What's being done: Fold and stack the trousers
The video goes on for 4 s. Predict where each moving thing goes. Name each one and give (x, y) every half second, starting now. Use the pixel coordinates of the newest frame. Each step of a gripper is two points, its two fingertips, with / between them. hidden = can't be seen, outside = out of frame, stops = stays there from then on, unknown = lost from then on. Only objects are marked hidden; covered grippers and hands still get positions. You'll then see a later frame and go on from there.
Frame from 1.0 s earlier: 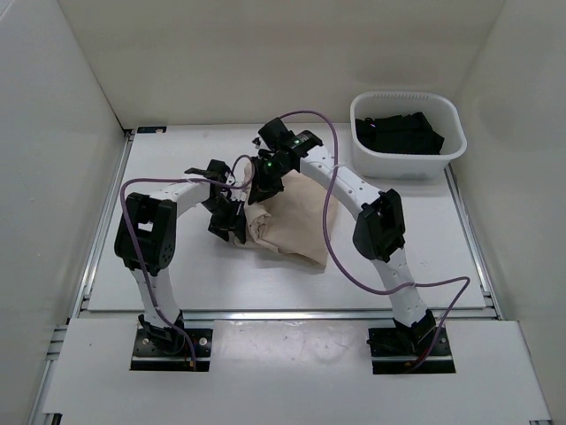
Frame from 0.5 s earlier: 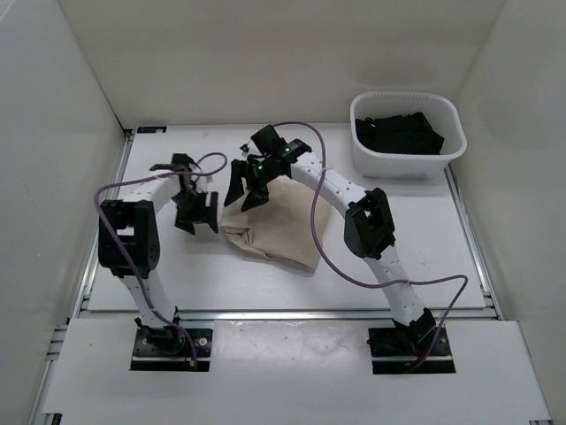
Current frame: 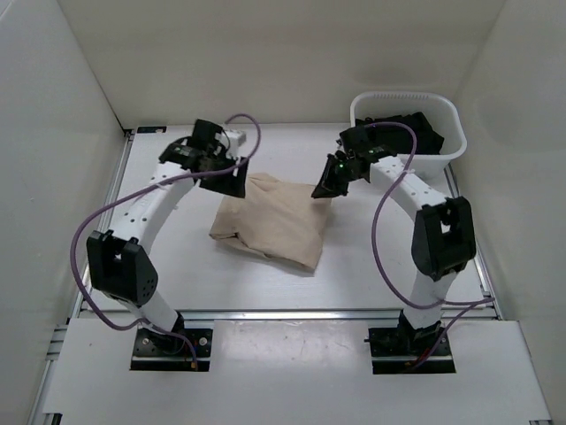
robot's left gripper: (222, 190)/(243, 195) (207, 243)/(223, 248) (209, 236)/(231, 239) (174, 236)/(195, 229) (166, 244)/(188, 235) (150, 236)/(177, 227) (130, 240)/(161, 232) (124, 249)/(156, 240) (120, 256)/(153, 246)
robot's right gripper: (311, 196)/(312, 197) (314, 198)/(314, 198) (312, 203)/(334, 210) (302, 256)/(316, 260) (327, 252)/(328, 253) (346, 235)/(373, 243) (393, 221)/(428, 229) (391, 233)/(426, 242) (400, 231)/(437, 241)

